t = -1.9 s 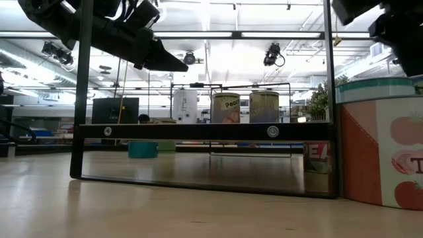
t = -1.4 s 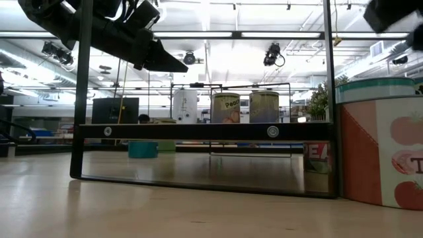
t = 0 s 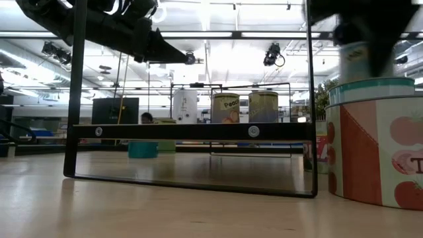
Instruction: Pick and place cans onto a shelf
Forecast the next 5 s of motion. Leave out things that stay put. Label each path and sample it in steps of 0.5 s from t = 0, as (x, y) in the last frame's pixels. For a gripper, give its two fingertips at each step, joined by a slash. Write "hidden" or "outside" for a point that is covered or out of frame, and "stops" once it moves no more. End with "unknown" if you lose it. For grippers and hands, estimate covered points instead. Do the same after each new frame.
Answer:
blue and yellow carrots can: (366, 76) (310, 88) (273, 102) (270, 104) (266, 105) stops
robot's left gripper: (186, 60)/(188, 59) (189, 57)/(189, 55) (188, 59)/(189, 57) (188, 59)/(189, 57) (188, 59)/(189, 57) (188, 61)/(188, 58) (187, 62)/(188, 60) (187, 62)/(188, 60) (177, 90)/(182, 90) (145, 124)/(156, 126) (156, 139)/(168, 142)
robot's right gripper: (372, 76)/(355, 80) (290, 87)/(285, 93) (274, 100)/(271, 104) (267, 101)/(267, 103) (259, 102)/(270, 102) (244, 69)/(256, 74) (263, 86)/(259, 75) (264, 90)/(261, 76) (297, 68)/(295, 60) (311, 78)/(308, 74) (307, 77)/(302, 72)

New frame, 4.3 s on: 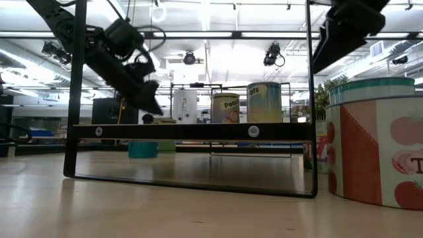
green oranges can: (164, 136) (167, 136) (171, 136) (175, 136) (181, 136) (186, 136) (194, 136) (191, 131) (179, 112) (192, 95) (212, 103)
robot's left gripper: (156, 114)/(163, 115) (151, 134)/(164, 136) (160, 138)/(173, 142) (168, 128)/(182, 131) (174, 123)/(186, 127) (177, 124)/(189, 127) (191, 125)/(203, 129) (189, 120)/(199, 122) (183, 109)/(184, 102) (199, 90)/(196, 80) (207, 104)/(209, 98)
robot's right gripper: (312, 73)/(310, 69) (307, 77)/(303, 72) (306, 76)/(302, 72) (305, 75)/(301, 71) (304, 74)/(300, 71) (301, 74)/(297, 72) stops

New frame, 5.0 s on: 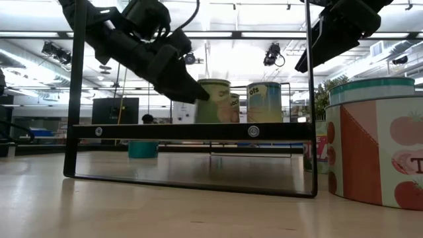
green oranges can: (212, 103) (218, 105) (219, 106) stops
robot's left gripper: (207, 104)/(209, 98) (204, 102)/(209, 101) (197, 103)/(205, 108) (193, 91)/(203, 97) (194, 91)/(204, 97) (194, 89)/(206, 94) (196, 85)/(206, 89) (185, 81)/(192, 83) (170, 56)/(176, 51) (170, 54)/(177, 49) (170, 58)/(176, 53)
robot's right gripper: (300, 71)/(297, 69) (300, 71)/(296, 69) (300, 70)/(296, 69) (305, 70)/(299, 72) (290, 94)/(296, 87) (283, 94)/(291, 87) (292, 92)/(294, 91) (363, 43)/(325, 69) (365, 29)/(321, 62) (390, 72)/(325, 89) (420, 107)/(346, 113)

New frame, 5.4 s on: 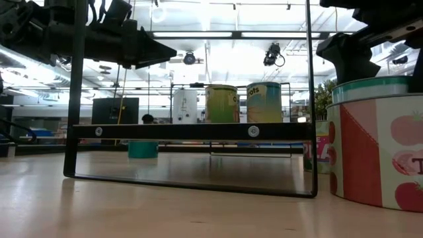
teal-rimmed mixed vegetables can: (375, 132) (360, 116) (297, 64) (277, 89) (267, 100) (267, 100) (267, 100) (266, 102) (265, 104) stops
robot's right gripper: (412, 107)/(344, 113) (415, 90)/(359, 99) (294, 56)/(279, 61) (273, 91)/(265, 93) (256, 81)/(256, 83) (276, 70)/(274, 70) (293, 59)/(285, 59) (267, 86)/(264, 76) (248, 88)/(254, 76) (249, 53)/(250, 46) (347, 72)/(328, 69)

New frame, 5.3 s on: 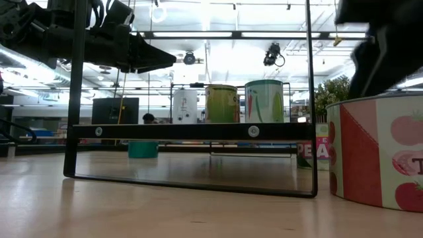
green peas can with pink label: (320, 147) (320, 147) (321, 146) (317, 136) (286, 107) (267, 93) (265, 100) (263, 108) stops
robot's right gripper: (364, 102)/(349, 102) (346, 150)/(331, 144) (319, 154)/(312, 146) (325, 131)/(314, 130) (283, 92)/(283, 101) (253, 98)/(268, 104) (252, 110)/(269, 116) (249, 110)/(269, 117) (267, 65)/(279, 79) (380, 34)/(338, 64) outside/(355, 112)

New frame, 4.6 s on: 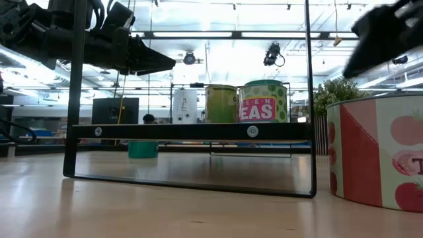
red and white tomatoes can: (386, 153) (388, 153) (389, 153) (389, 153) (387, 128) (385, 104) (350, 68) (272, 27) (217, 42) (189, 80) (190, 93)
robot's left gripper: (173, 66)/(176, 63) (173, 67)/(176, 63) (173, 68)/(175, 64) (173, 67)/(175, 63) (173, 67)/(176, 63) (173, 68)/(175, 64) (173, 68)/(175, 63) (173, 66)/(171, 58) (158, 68)/(155, 60) (153, 70)/(150, 62) (153, 69)/(150, 61)
robot's right gripper: (402, 51)/(346, 78) outside/(353, 109) outside/(392, 130) outside/(362, 127) outside/(339, 143) (396, 148)/(322, 139) (369, 35)/(324, 60) (264, 13)/(258, 29) (205, 34)/(206, 44) (181, 78)/(185, 83) (179, 87)/(186, 91)

